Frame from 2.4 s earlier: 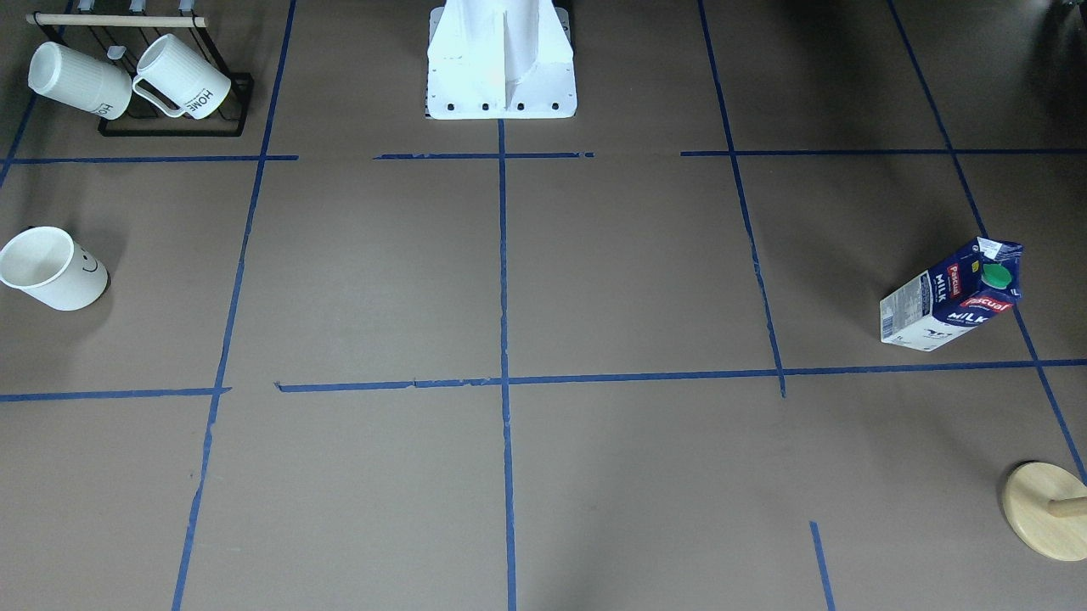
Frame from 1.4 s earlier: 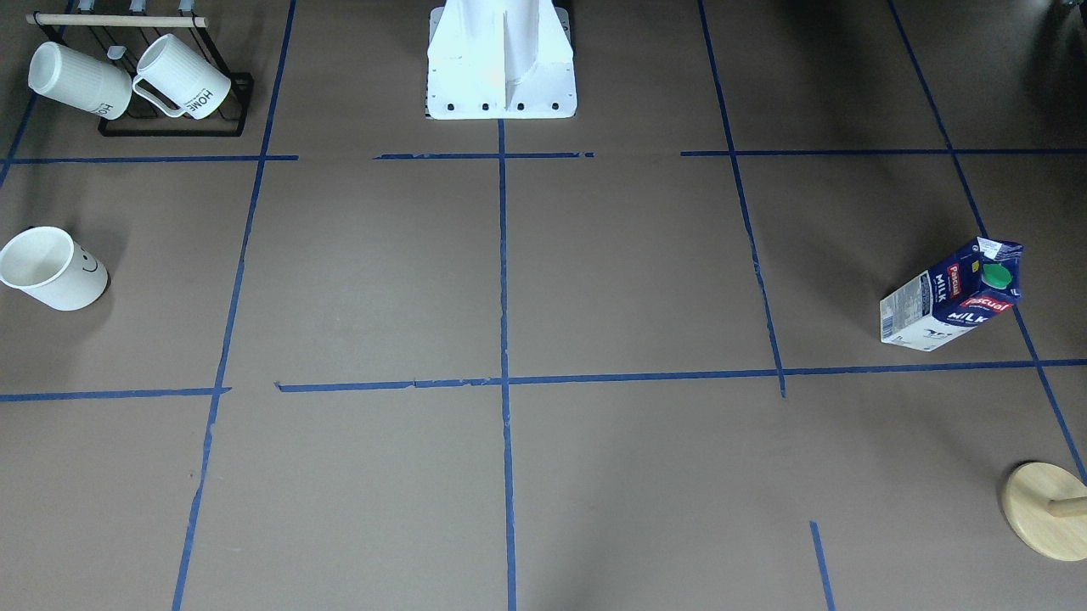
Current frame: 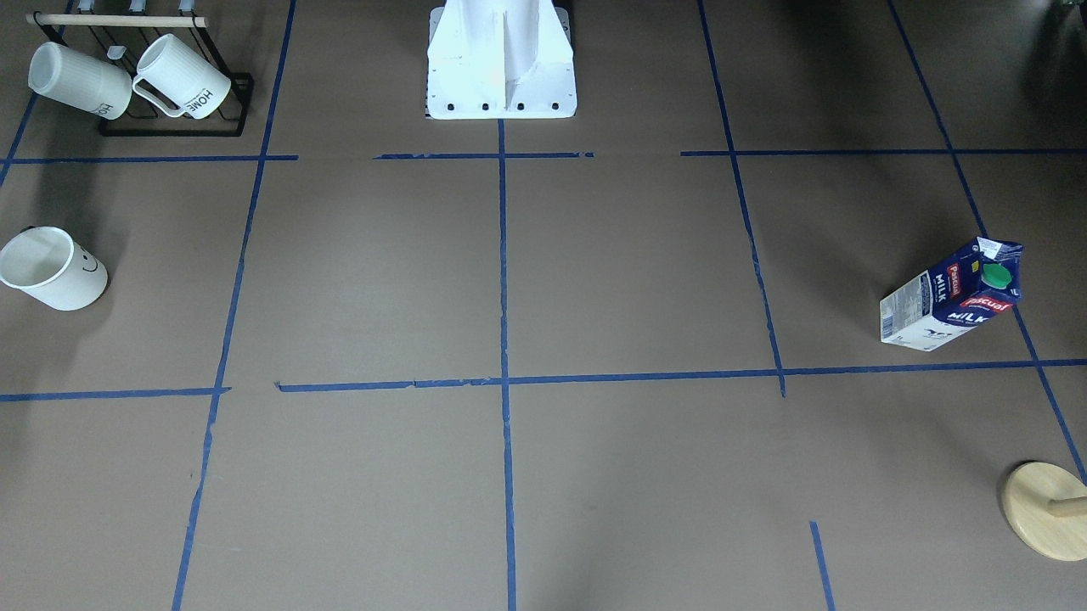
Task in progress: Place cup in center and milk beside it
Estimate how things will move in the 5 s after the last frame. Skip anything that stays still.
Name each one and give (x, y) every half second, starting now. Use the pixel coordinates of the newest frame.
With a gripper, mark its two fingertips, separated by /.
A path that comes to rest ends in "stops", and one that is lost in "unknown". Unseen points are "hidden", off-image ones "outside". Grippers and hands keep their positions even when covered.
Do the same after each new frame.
white cup with dark handle: (53, 268) (53, 268) (172, 267) (307, 265) (411, 276) (454, 289) (458, 297) (462, 305) stops
robot's left gripper: outside outside outside outside outside outside outside outside (1071, 199)/(1002, 189) (1029, 235)/(957, 225) (1036, 278)/(962, 265)
robot's right gripper: outside (28, 267)/outside (29, 271)/(24, 272) (230, 262)/(225, 263) (401, 279)/(397, 280) (431, 289)/(426, 290) (439, 303)/(434, 304) (447, 302)/(412, 310) (314, 292)/(246, 306) (198, 285)/(129, 300) (187, 280)/(119, 296)

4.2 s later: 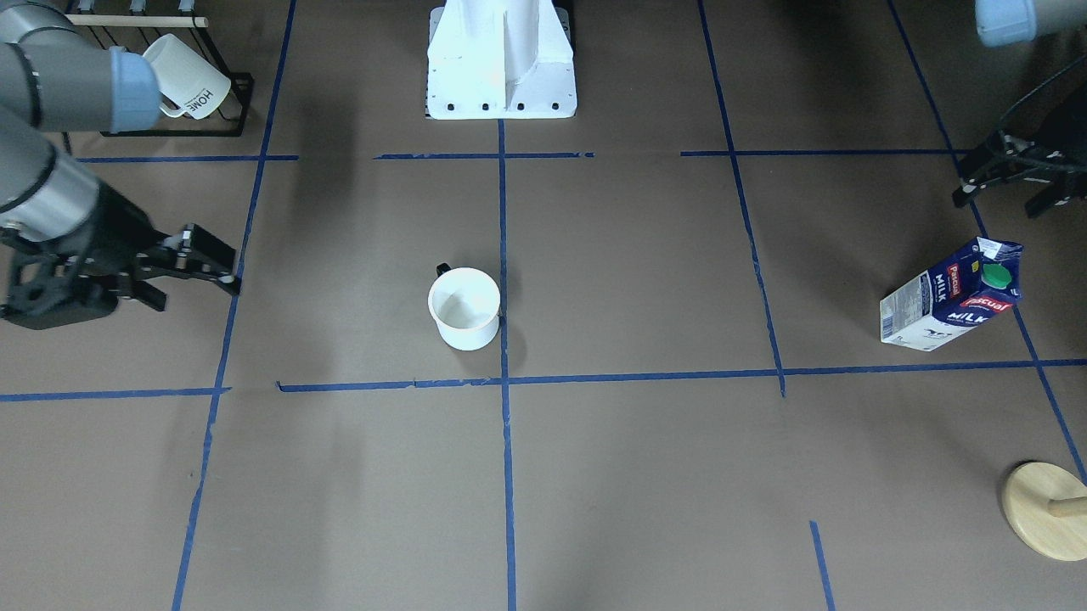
blue and white milk carton: (951, 295) (951, 295) (951, 295) (948, 294) (932, 288) (791, 259) (662, 253) (599, 271) (545, 287) stops
robot's left gripper: (1032, 210)/(963, 200) (1033, 256)/(960, 243) (1036, 284)/(963, 271) (1031, 290)/(964, 279) (984, 276)/(954, 271) (833, 225)/(804, 222) (607, 251)/(577, 254) (569, 267)/(539, 271) (572, 267)/(542, 272) (569, 265)/(534, 270) (585, 242)/(514, 248)
robot's right gripper: (244, 291)/(175, 305) (191, 283)/(122, 299) (186, 279)/(118, 295) (184, 278)/(116, 293) (183, 278)/(115, 293) (175, 269)/(108, 283) (163, 264)/(96, 277) stops

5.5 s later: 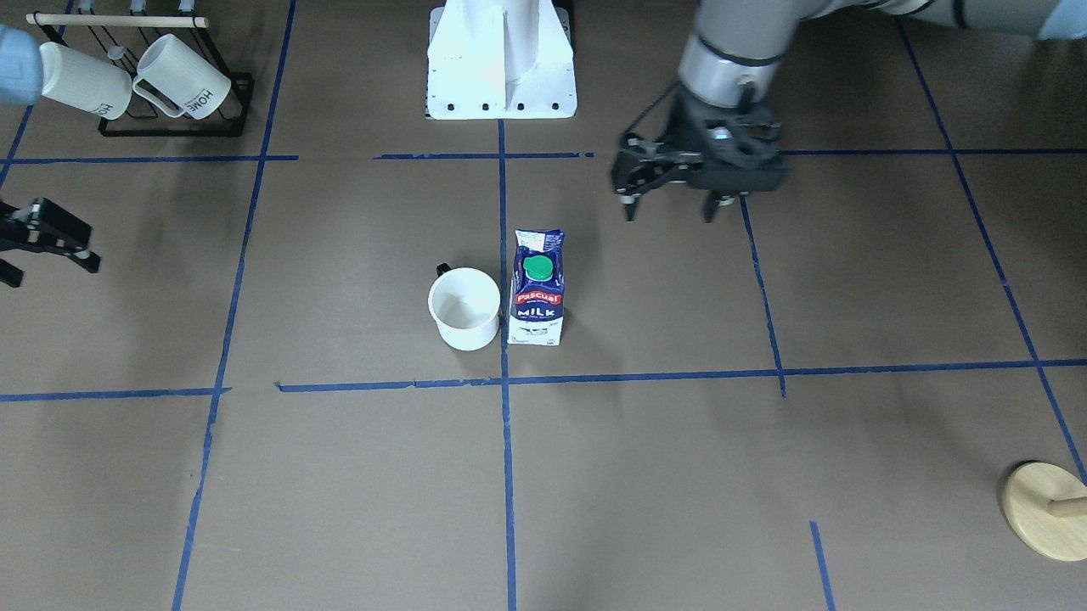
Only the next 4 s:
robot's left gripper: (701, 218)/(629, 217) (950, 226)/(873, 213) outside outside outside outside outside stops
robot's right gripper: (96, 268)/(25, 281) outside outside outside outside outside outside outside outside

